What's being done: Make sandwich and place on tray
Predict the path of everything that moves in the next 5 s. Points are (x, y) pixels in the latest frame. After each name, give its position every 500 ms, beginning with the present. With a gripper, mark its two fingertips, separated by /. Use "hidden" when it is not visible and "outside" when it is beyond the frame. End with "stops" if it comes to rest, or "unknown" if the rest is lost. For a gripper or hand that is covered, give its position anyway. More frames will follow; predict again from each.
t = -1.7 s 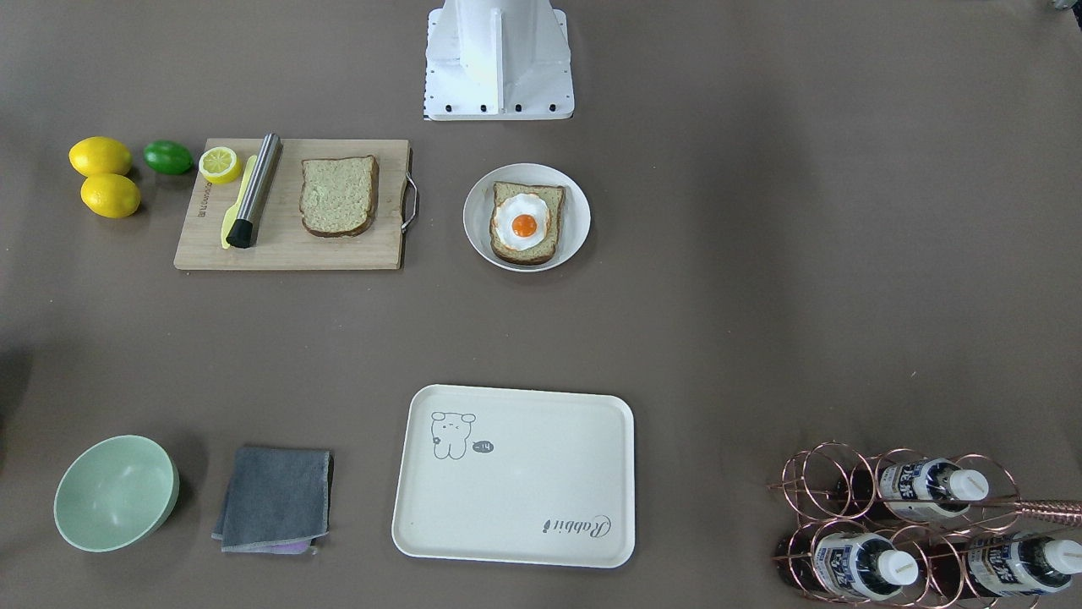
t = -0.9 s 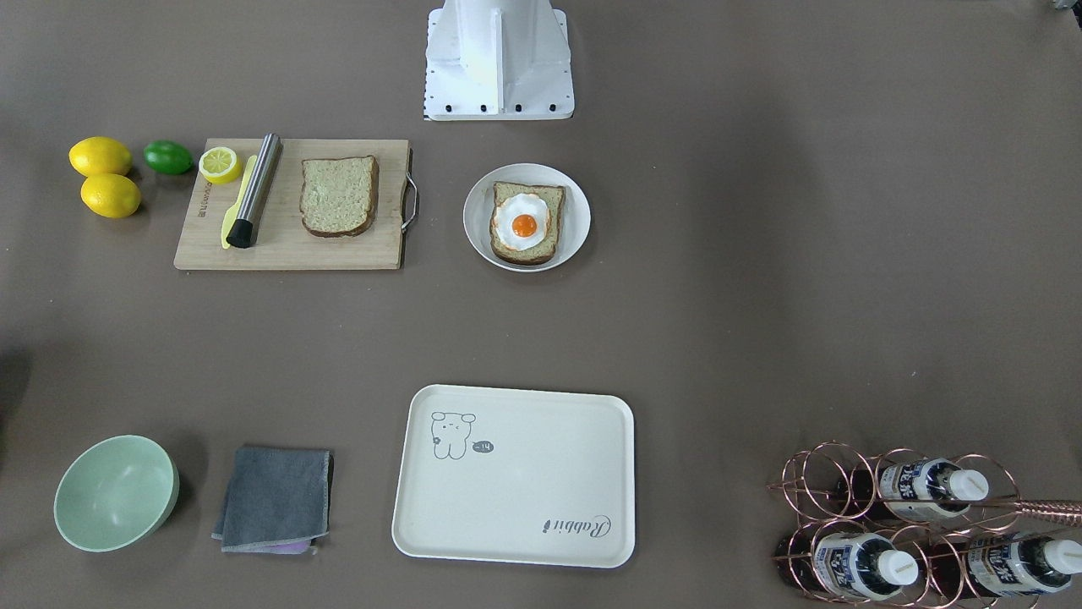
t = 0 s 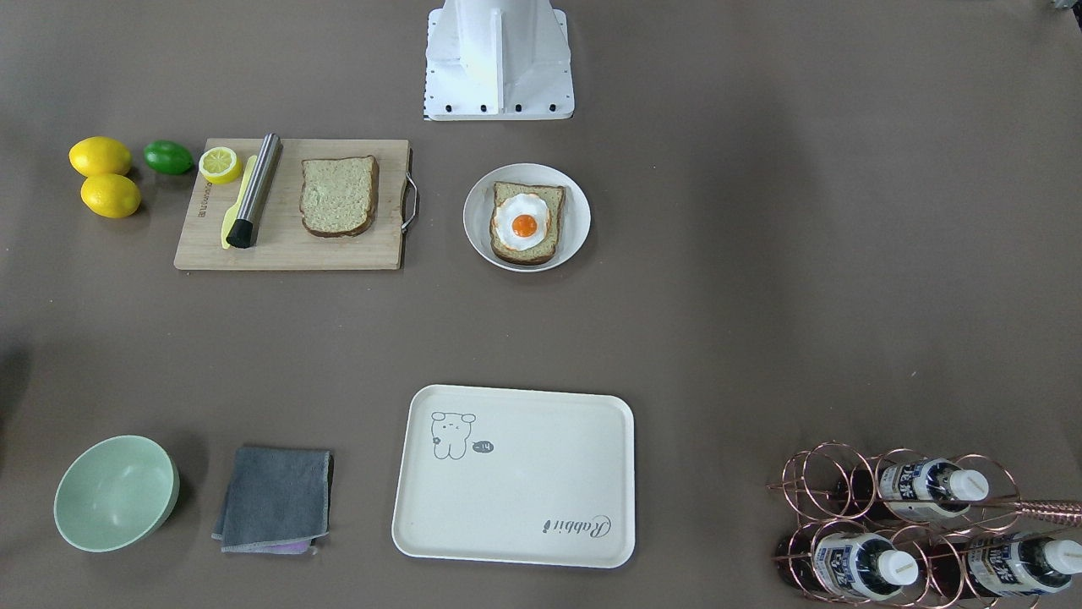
plain bread slice: (338, 196) (338, 196) (338, 196) (338, 196) (338, 196) (338, 196) (338, 196) (340, 196) (341, 196) (353, 198) (376, 199)
robot's right gripper: outside outside (111, 207)/(50, 219) (219, 191)/(164, 204) (297, 189)/(246, 200) (333, 188)/(289, 197) (337, 191)/(295, 199) (330, 193)/(294, 200) (319, 198)/(304, 200) (319, 197)/(316, 198) (346, 195)/(344, 196)

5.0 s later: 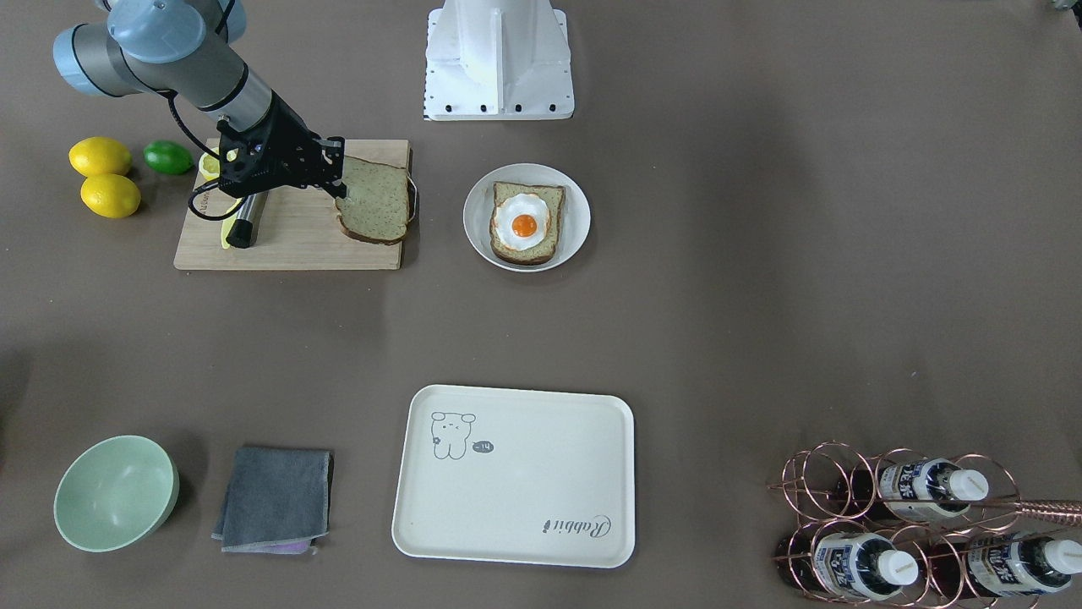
plain bread slice: (372, 200) (426, 200) (467, 202) (491, 204) (515, 206) (528, 207) stops
robot's left gripper: outside outside outside outside outside outside outside outside/(1048, 180) (957, 213)/(901, 213) (780, 218)/(726, 218) (683, 216)/(630, 212)
robot's right gripper: (343, 195)/(340, 196) (398, 196)/(396, 196) (452, 188)/(451, 188) (491, 192)/(489, 193) (499, 199)/(497, 200) (504, 203)/(502, 203) (504, 208)/(502, 209) (516, 202)/(482, 208) (476, 216)/(425, 223) (365, 248)/(313, 256) (250, 255)/(198, 263)

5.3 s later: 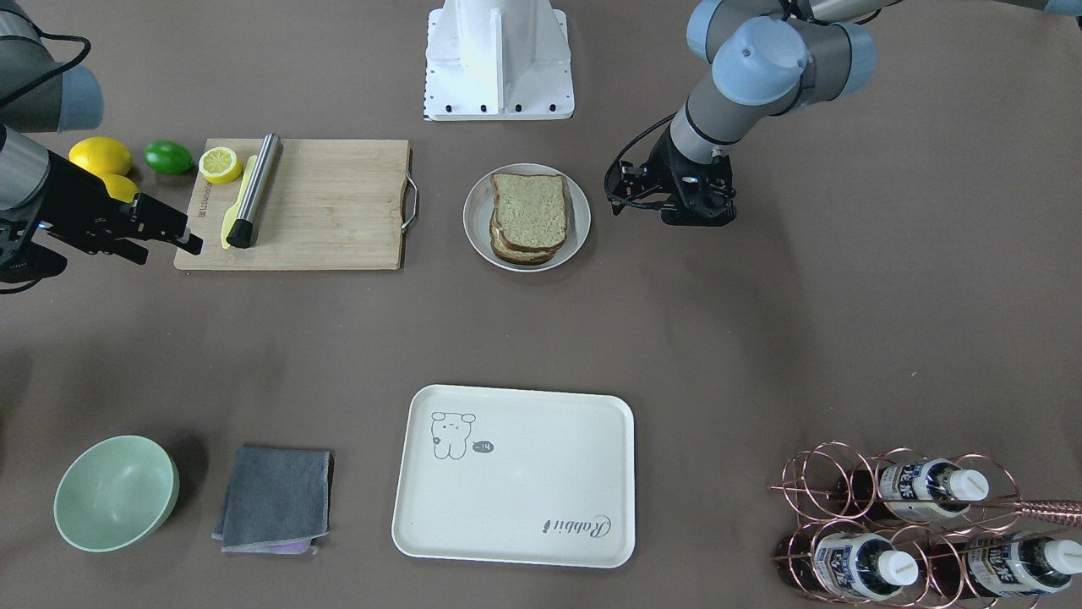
plain bread slice: (531, 211) (531, 211) (531, 211) (531, 211) (531, 211) (531, 211) (531, 211) (525, 213) (520, 215) (519, 232) (532, 286)
round white plate: (526, 217) (526, 217) (526, 217) (526, 217) (526, 217) (526, 217) (526, 217) (523, 219) (520, 222) (520, 239) (530, 294)
bread slice with fried egg: (526, 223) (526, 223) (526, 223) (526, 223) (526, 223) (526, 223) (526, 223) (522, 226) (518, 228) (519, 246) (529, 301)
robot's left gripper: (663, 215)/(613, 213) (629, 215)/(587, 212) (621, 213)/(580, 210) (608, 213)/(571, 210) (602, 219)/(571, 216) (597, 218)/(570, 215) (595, 218)/(572, 216) (585, 215)/(575, 214) (577, 214)/(575, 214) (579, 227)/(577, 227) (595, 275)/(594, 275)
robot's right gripper: (202, 250)/(150, 259) (124, 240)/(69, 254) (64, 248)/outside (11, 242)/outside (8, 241)/outside (8, 239)/outside (7, 237)/outside (5, 235)/outside (4, 228)/outside stops

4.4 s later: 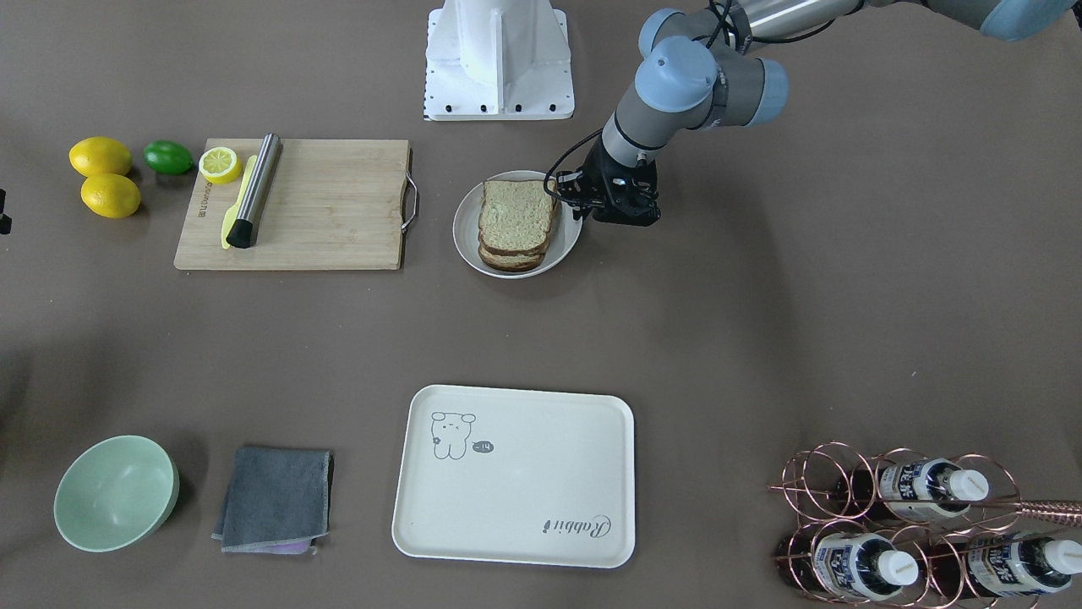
plain bread slice: (516, 217) (528, 271) (533, 330) (531, 394) (530, 458) (530, 471) stops
round white plate: (517, 223) (527, 278) (533, 338) (533, 402) (533, 465) (530, 479) stops
bread slice with fried egg: (516, 230) (526, 285) (530, 344) (529, 407) (528, 471) (526, 484) stops
robot's left gripper: (575, 220)/(573, 220) (592, 257)/(590, 257) (598, 339)/(597, 339) (603, 419)/(601, 420) (604, 450)/(602, 450) (598, 451)/(596, 452) (597, 454)/(593, 455) (640, 427)/(595, 435) (745, 344)/(696, 348) (904, 269)/(837, 263) (1067, 209)/(989, 199)
robot's right gripper: (4, 227)/outside (5, 225)/outside (6, 225)/outside (12, 222)/outside (12, 216)/outside (12, 213)/outside (13, 203)/outside (14, 203)/outside (14, 204)/outside (15, 226)/outside outside

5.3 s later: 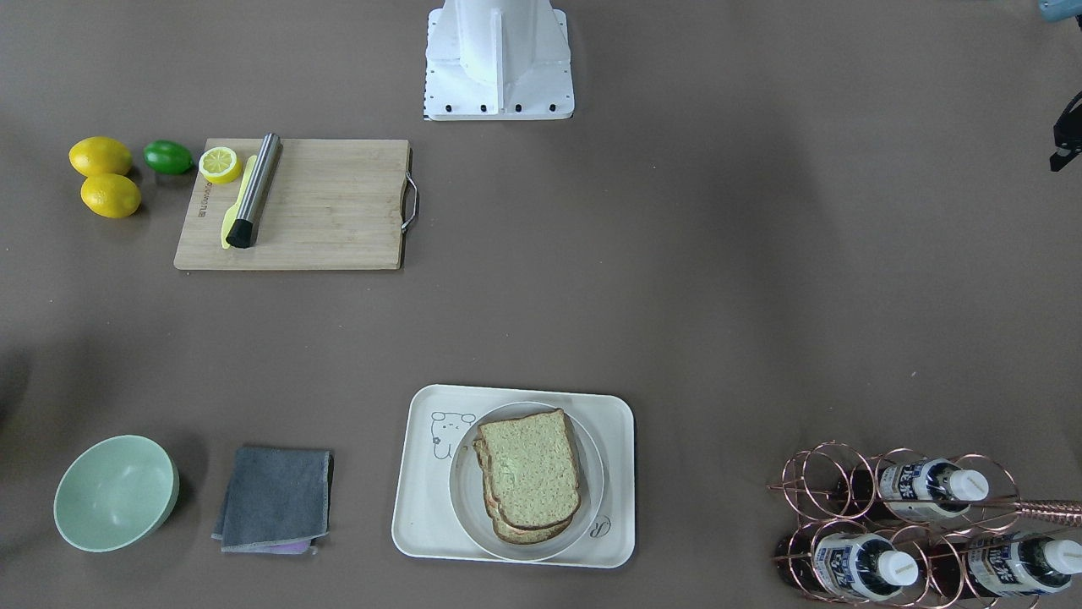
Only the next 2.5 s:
robot's left gripper: outside/(1052, 167) outside outside outside outside outside

